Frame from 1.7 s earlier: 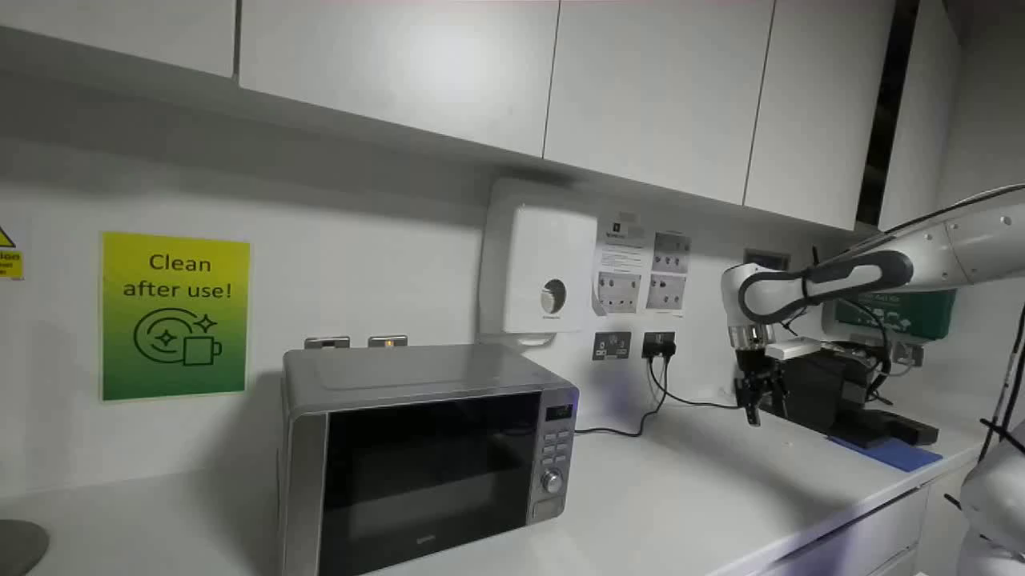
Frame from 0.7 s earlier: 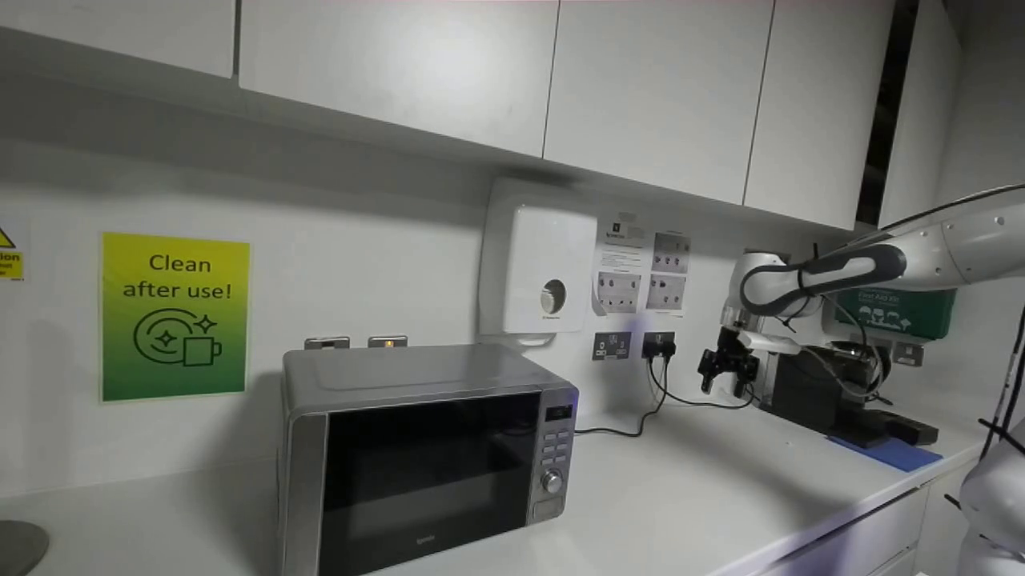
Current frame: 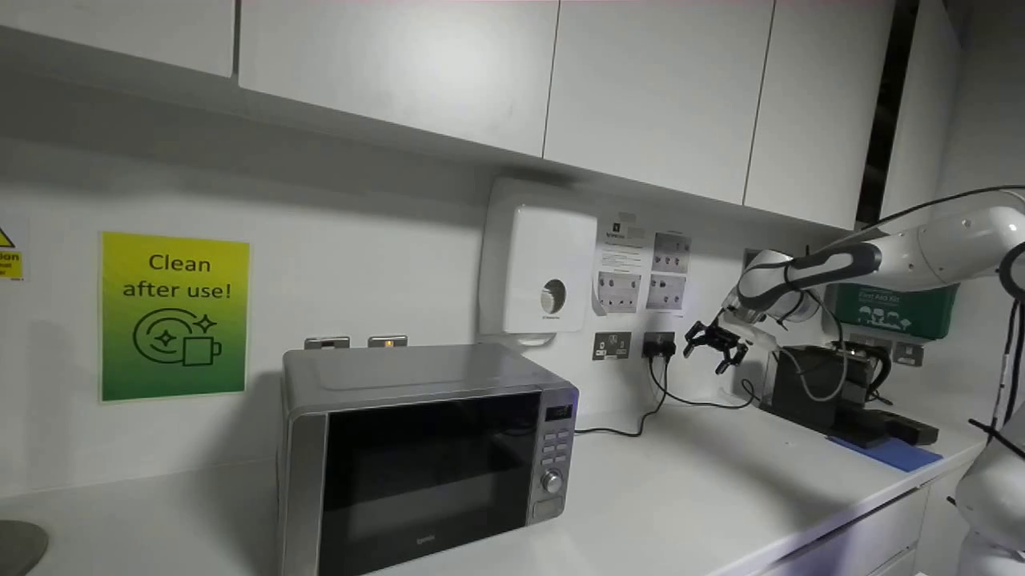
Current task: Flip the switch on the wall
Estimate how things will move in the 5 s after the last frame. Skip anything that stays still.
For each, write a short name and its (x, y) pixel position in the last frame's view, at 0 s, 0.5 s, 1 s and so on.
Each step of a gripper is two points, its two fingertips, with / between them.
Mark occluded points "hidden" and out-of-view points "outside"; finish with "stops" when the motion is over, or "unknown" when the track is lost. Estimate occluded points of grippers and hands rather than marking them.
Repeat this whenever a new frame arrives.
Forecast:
gripper: (715, 372)/(686, 358) (709, 351)/(685, 331) (703, 341)/(694, 332) (696, 337)/(695, 336) (695, 338)/(695, 338) (688, 341)/(688, 341) (683, 336)/(682, 336) (677, 337)/(677, 337) (671, 337)/(671, 337) stops

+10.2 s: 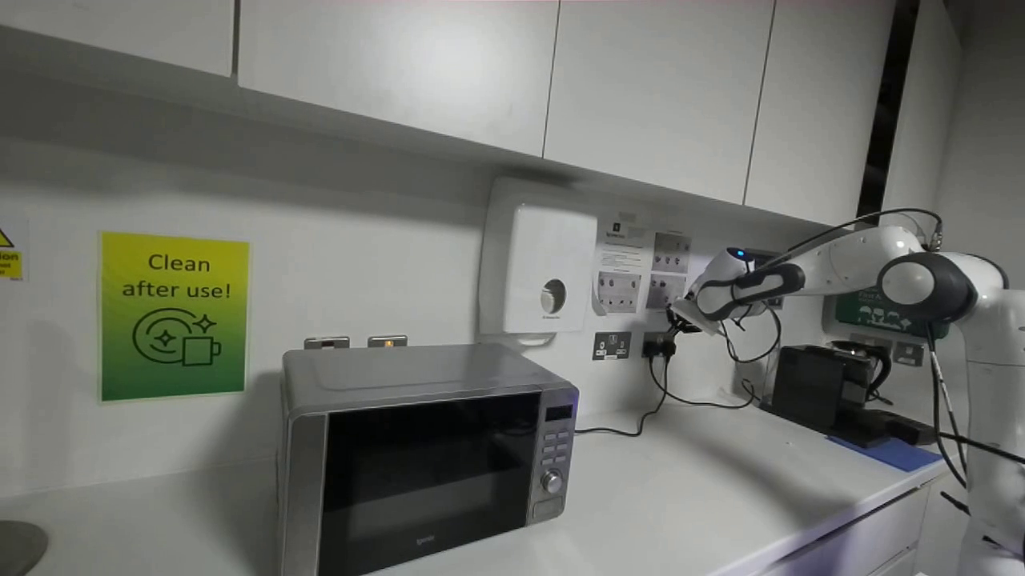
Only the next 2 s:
gripper: (670, 334)/(670, 334) (689, 341)/(689, 341) (710, 354)/(710, 354) (725, 364)/(724, 364) (731, 366)/(731, 366)

